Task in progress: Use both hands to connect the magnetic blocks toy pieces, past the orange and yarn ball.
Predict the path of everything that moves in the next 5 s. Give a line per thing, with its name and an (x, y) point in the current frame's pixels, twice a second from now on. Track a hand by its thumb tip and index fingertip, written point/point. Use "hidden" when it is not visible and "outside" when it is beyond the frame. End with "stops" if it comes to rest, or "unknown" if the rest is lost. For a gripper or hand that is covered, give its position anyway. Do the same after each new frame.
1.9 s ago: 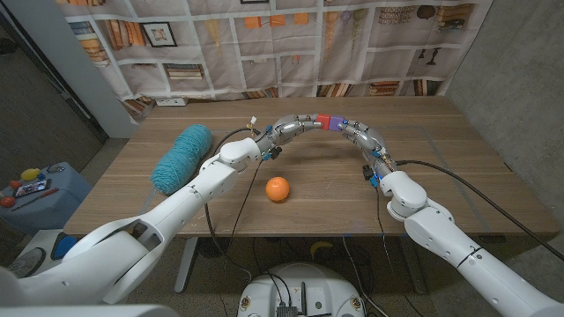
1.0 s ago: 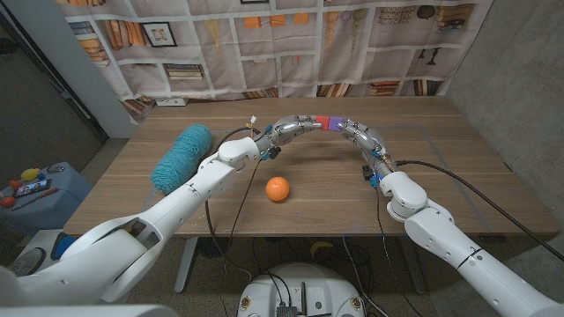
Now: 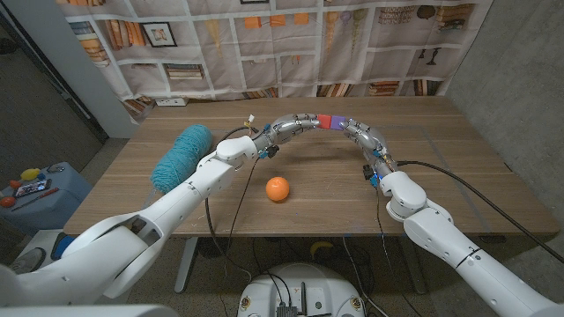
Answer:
red magnetic block: (324, 122) (326, 120) (329, 119) (331, 121) (332, 123) (333, 125) (335, 127) (336, 129) (339, 133) (341, 138) (342, 143)
purple magnetic block: (337, 122) (340, 121) (343, 120) (345, 121) (347, 122) (347, 122) (348, 122) (349, 123) (350, 125) (351, 129) (350, 133)
left robot hand: (319, 123)/(320, 116) (309, 120)/(316, 110) (303, 118)/(311, 108) (295, 116)/(302, 105) (287, 116)/(294, 105) (280, 117)/(286, 106) (275, 119)/(280, 107) (270, 121)/(274, 108) (266, 121)/(270, 108) (262, 122)/(266, 109) (260, 124)/(263, 111)
right robot hand: (340, 124)/(344, 121) (342, 122)/(346, 119) (345, 122)/(349, 118) (347, 122)/(351, 118) (348, 122)/(352, 118) (349, 122)/(352, 117) (349, 123)/(352, 117) (349, 124)/(353, 117) (350, 126)/(355, 119) (350, 130)/(356, 123) (349, 134)/(355, 126)

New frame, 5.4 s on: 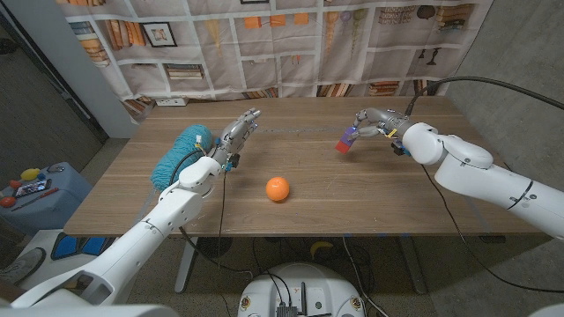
red magnetic block: (343, 146) (342, 151) (341, 155) stops
purple magnetic block: (349, 137) (347, 141) (345, 145) stops
right robot hand: (348, 137)/(353, 129) (346, 142)/(351, 133) (345, 146)/(348, 137) (343, 150)/(345, 140) (341, 153)/(343, 143) (342, 152)/(342, 141) (343, 151)/(342, 140) (344, 151)/(341, 138) (345, 152)/(340, 139) (345, 154)/(340, 136) (345, 154)/(341, 132)

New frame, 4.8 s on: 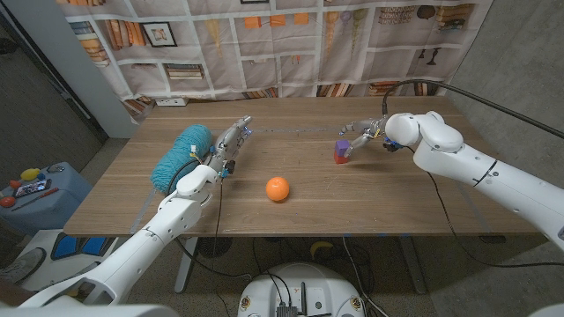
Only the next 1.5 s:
right robot hand: (345, 156)/(340, 134) (345, 151)/(342, 130) (346, 140)/(347, 121) (348, 132)/(352, 116)

